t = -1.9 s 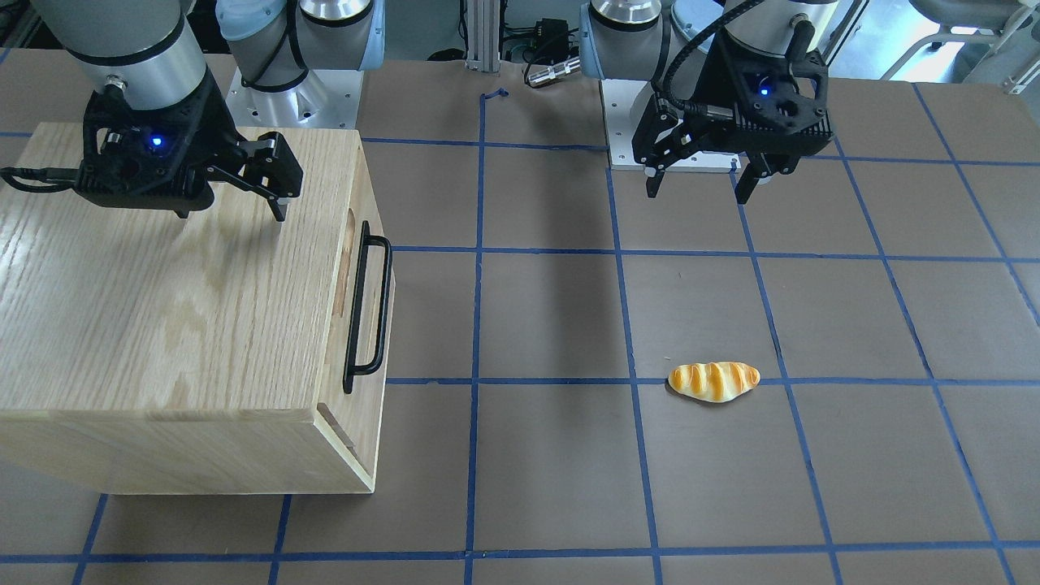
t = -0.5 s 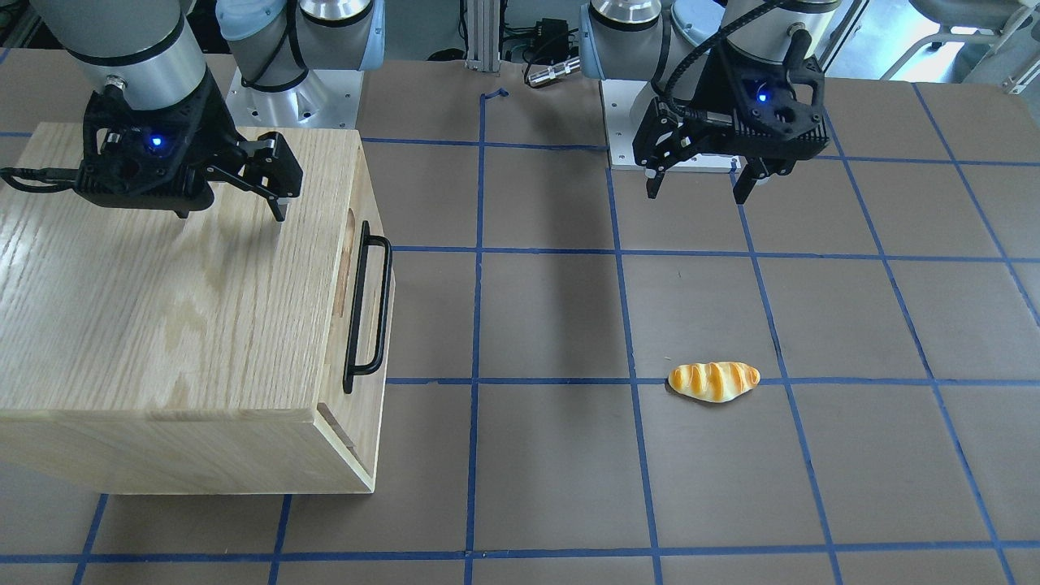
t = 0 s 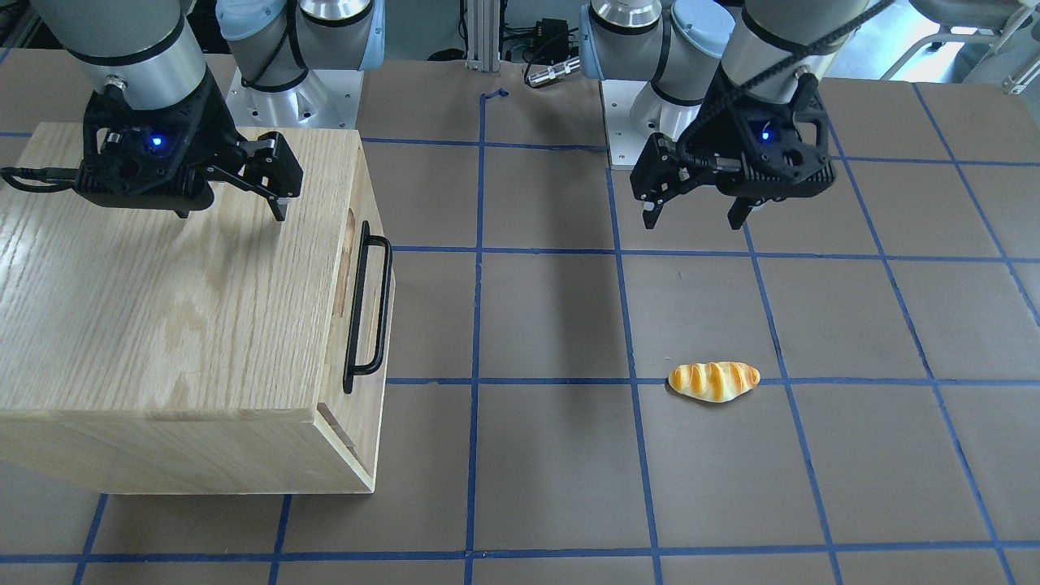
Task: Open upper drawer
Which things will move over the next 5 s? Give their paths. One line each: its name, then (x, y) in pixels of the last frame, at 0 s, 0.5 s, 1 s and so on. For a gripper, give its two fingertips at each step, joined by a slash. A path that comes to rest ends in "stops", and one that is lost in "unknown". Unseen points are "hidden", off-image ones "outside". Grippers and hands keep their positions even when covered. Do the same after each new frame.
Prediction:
wooden upper drawer with black handle: (208, 299) (208, 299) (208, 299) (208, 299) (209, 299) (212, 299) (215, 299) (222, 299) (237, 299) (251, 299) (274, 299)
robot's left gripper: (726, 225)/(649, 225) (633, 283)/(559, 283) (493, 312)/(420, 303) (442, 314)/(370, 302) (439, 315)/(368, 302) (443, 317)/(373, 304) (445, 318)/(376, 305) (462, 322)/(393, 308) (476, 316)/(406, 301) (497, 310)/(427, 296) (529, 303)/(460, 289)

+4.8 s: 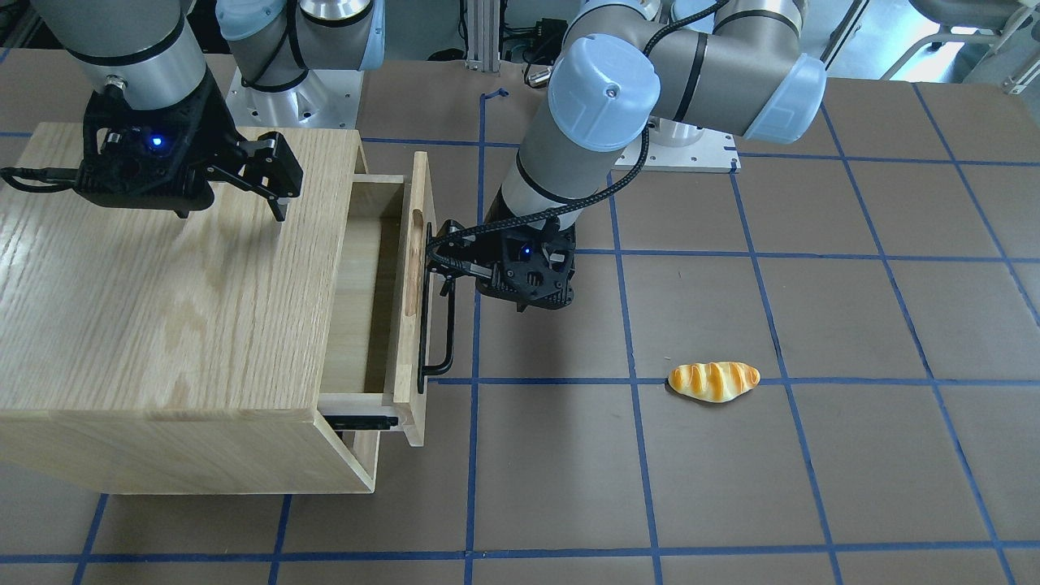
wooden upper drawer with black handle: (270, 299) (280, 299) (290, 299) (294, 299) (294, 299) (294, 299) (294, 299) (294, 299) (309, 299) (326, 299) (351, 299)
robot's left gripper: (516, 304)/(447, 290) (548, 303)/(479, 291) (562, 302)/(494, 291) (547, 298)/(480, 286) (538, 300)/(471, 288) (533, 300)/(467, 286) (535, 301)/(468, 287) (535, 305)/(469, 292) (547, 308)/(481, 294) (568, 308)/(501, 296) (592, 311)/(524, 302)

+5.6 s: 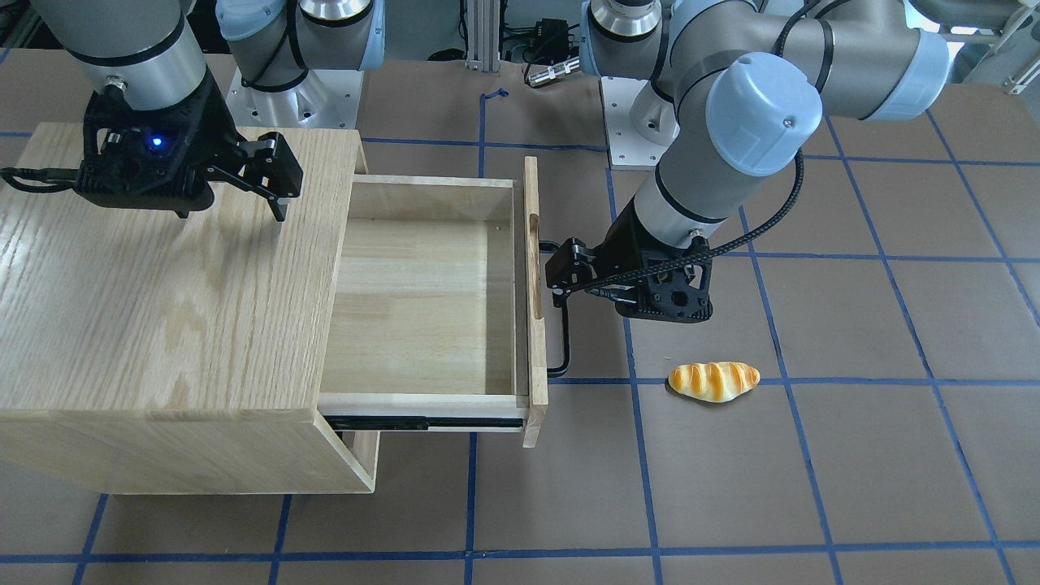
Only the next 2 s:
robot's left gripper: (625, 307)/(558, 300) (646, 286)/(578, 280) (740, 211)/(664, 208) (771, 179)/(690, 176) (773, 177)/(692, 175)

